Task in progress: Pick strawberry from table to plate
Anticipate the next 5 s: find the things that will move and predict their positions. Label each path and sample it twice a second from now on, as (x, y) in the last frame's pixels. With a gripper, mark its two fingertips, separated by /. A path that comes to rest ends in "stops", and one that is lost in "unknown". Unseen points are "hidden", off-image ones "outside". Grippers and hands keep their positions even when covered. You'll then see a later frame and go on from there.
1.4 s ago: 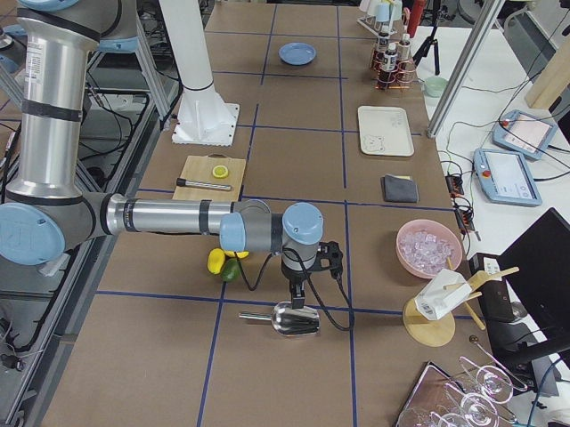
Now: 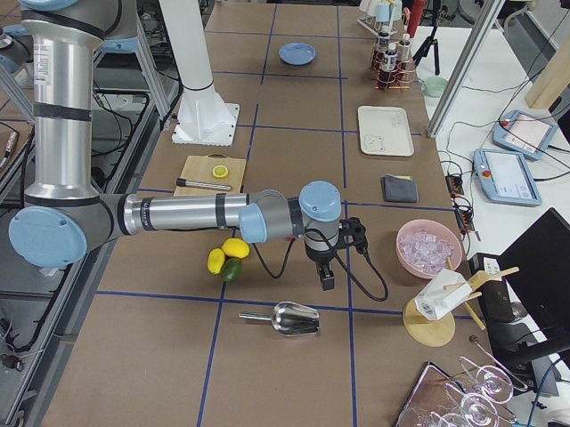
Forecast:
blue plate: (297, 53) (297, 53) (297, 53) (297, 53) (297, 53) (297, 53) (298, 56) (300, 67) (302, 78) (301, 91) (297, 107)
left gripper: outside outside outside (309, 35)/(309, 31) (306, 42)/(306, 38) (304, 45)/(304, 41) (303, 50)/(303, 47) (305, 60)/(305, 57) (307, 70)/(307, 68) (305, 83)/(305, 81) (301, 97)/(301, 95)

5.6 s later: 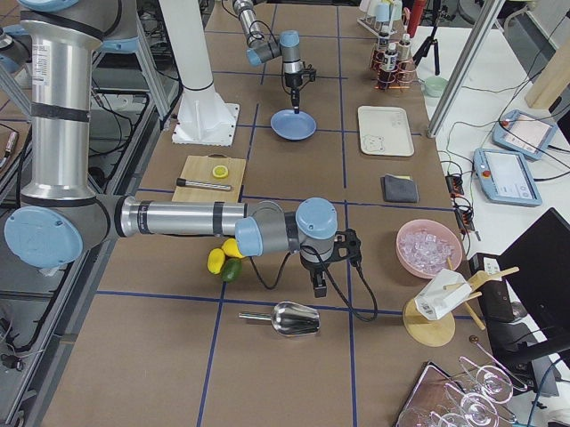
right gripper: (321, 297)/(319, 287) (322, 295)/(320, 285) (327, 281)/(325, 272) (332, 263)/(329, 253) (334, 256)/(330, 247) (328, 250)/(325, 241) (310, 243)/(308, 235) (302, 242)/(300, 233) (299, 243)/(296, 234) (295, 243)/(292, 235) (294, 244)/(291, 235)
left gripper: (297, 114)/(297, 112) (300, 109)/(300, 105) (313, 86)/(313, 81) (335, 34)/(335, 29) outside outside outside outside outside outside outside

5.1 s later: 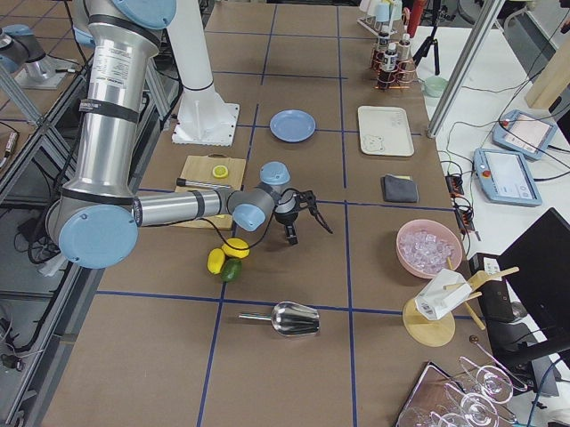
red strawberry: (291, 236) hidden hidden hidden hidden hidden hidden hidden hidden (294, 126) (294, 126)
right gripper: (294, 244)/(291, 236) (296, 233)/(295, 228) (308, 185)/(307, 182) (306, 164)/(305, 161) (301, 148)/(300, 145) (296, 132)/(295, 129) (295, 130)/(294, 128) (295, 131)/(294, 128) (295, 130)/(294, 125) (324, 134)/(323, 128) (338, 203)/(337, 195)

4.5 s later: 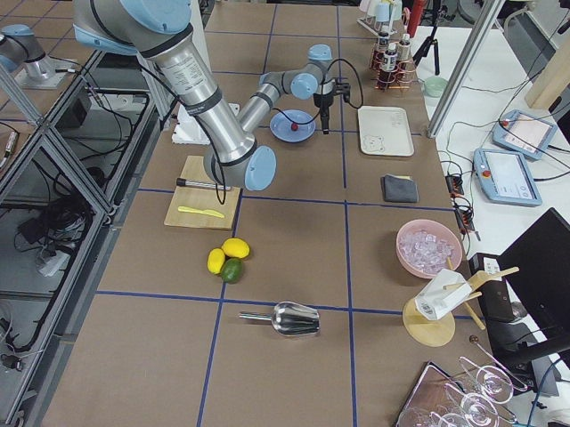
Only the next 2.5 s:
right gripper: (326, 134)/(325, 128) (339, 206)/(337, 198) (352, 278)/(349, 269) (351, 313)/(349, 303) (341, 319)/(340, 309) (333, 322)/(332, 311)

